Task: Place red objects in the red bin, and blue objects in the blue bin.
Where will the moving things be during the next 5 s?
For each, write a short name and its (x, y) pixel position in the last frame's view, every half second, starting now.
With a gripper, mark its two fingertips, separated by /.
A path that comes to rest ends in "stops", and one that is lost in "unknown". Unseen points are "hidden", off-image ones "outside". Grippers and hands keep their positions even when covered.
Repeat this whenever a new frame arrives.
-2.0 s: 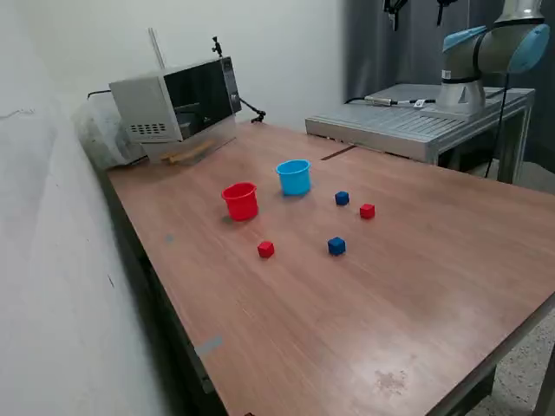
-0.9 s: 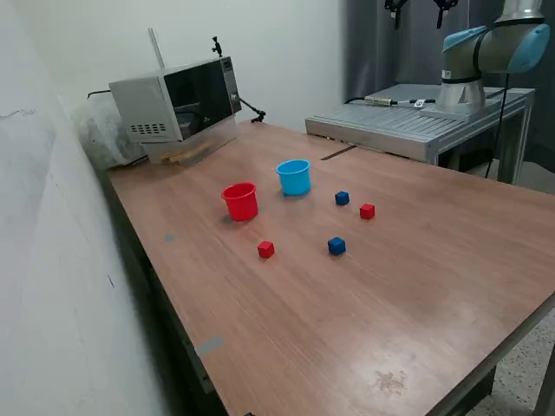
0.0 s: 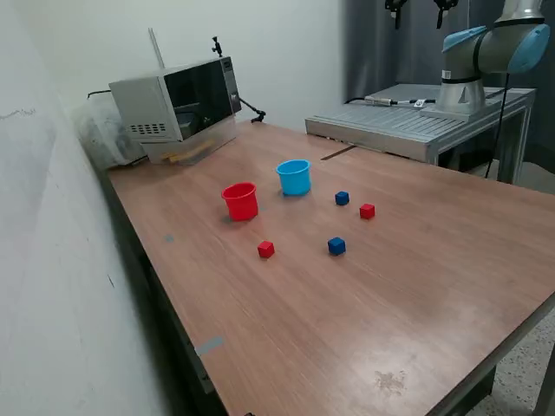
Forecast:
gripper: (398, 29)/(436, 28) (398, 29)/(436, 28) (398, 29)/(437, 27) (399, 27)/(438, 26) (389, 25)/(433, 17) (355, 56)/(398, 49) (358, 121)/(405, 119) (333, 175)/(375, 182) (295, 192)/(327, 203) (280, 211)/(314, 221) (265, 223)/(301, 231)

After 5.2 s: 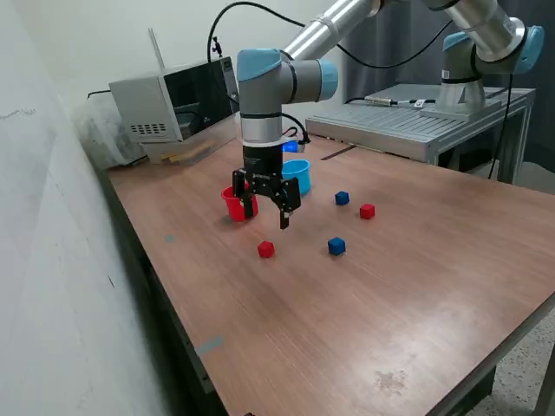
gripper: (252, 218)/(285, 227) (252, 217)/(283, 225) (270, 224)/(303, 231) (273, 231)/(307, 238) (262, 231)/(295, 239) (259, 235)/(291, 243) (257, 240)/(288, 248) (254, 240)/(285, 248) (254, 242)/(284, 250) (265, 249)/(276, 252) (271, 254)/(271, 254)

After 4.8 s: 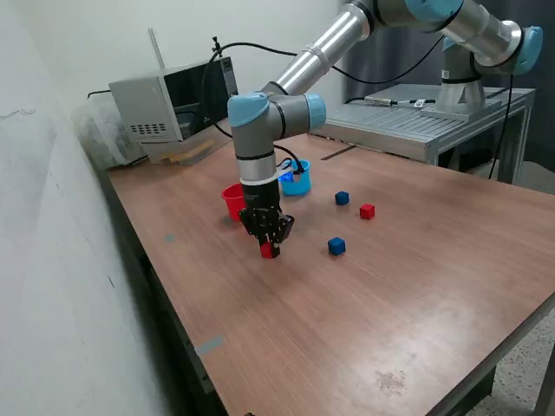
red cube: (268, 250) (269, 249) (255, 200) (242, 180) (233, 164) (238, 167) (244, 170) (246, 171) (241, 169) hidden hidden
gripper: (271, 254)/(271, 254) (272, 252)/(272, 252) (258, 208)/(258, 208) (235, 172)/(235, 172) (235, 168)/(235, 168) (242, 171)/(242, 171) (248, 174)/(248, 174) (249, 175)/(249, 175) (243, 173)/(243, 173) (229, 162)/(248, 171) (235, 156)/(255, 164)

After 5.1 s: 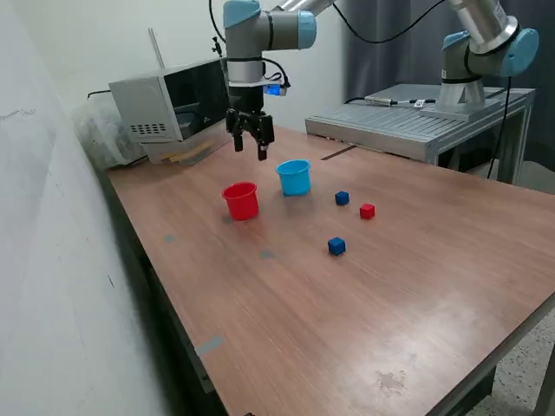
gripper: (241, 153)/(263, 160) (290, 150)/(320, 156) (305, 175)/(337, 182) (319, 196)/(353, 206) (340, 212)/(376, 224) (346, 223)/(381, 237) (339, 228)/(372, 242) (327, 229)/(358, 244) (323, 230)/(352, 245) (326, 232)/(356, 248) (329, 233)/(358, 248)

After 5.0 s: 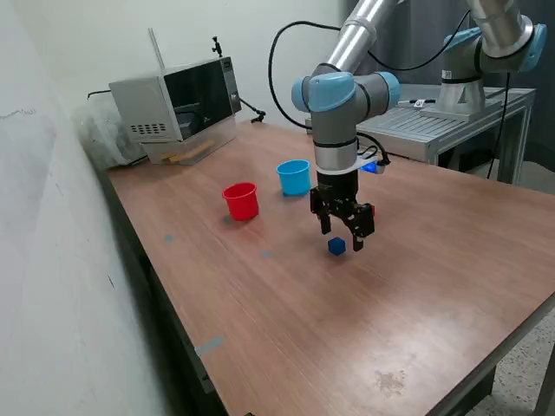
blue cube: (336, 246) (336, 246) (336, 246) (336, 246) (340, 248) (341, 245) (332, 219) (310, 178) (303, 162) (298, 152) (296, 150)
gripper: (329, 233)/(358, 248) (329, 233)/(360, 249) (330, 235)/(360, 250) (330, 235)/(361, 251) (345, 248)/(345, 248) (346, 247)/(346, 247) (335, 216)/(335, 216) (308, 175)/(308, 175) (301, 157)/(301, 157) (299, 152)/(299, 152) (297, 151)/(297, 151)

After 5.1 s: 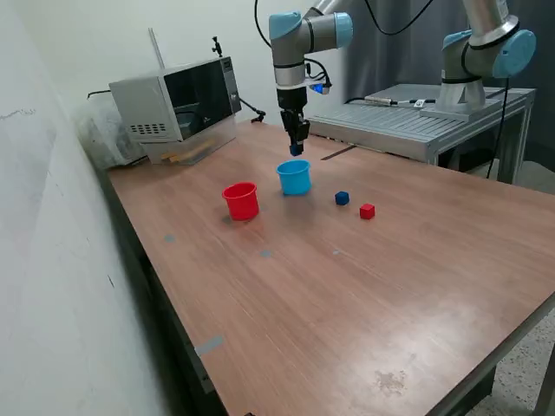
gripper: (298, 151)/(298, 151) (292, 142)/(305, 152) (300, 144)/(315, 154) (313, 152)/(333, 161) (322, 170)/(345, 180) (334, 178)/(358, 189) (349, 181)/(377, 192) (353, 182)/(382, 194) (353, 188)/(382, 200) (358, 193)/(387, 204) (364, 196)/(396, 207)

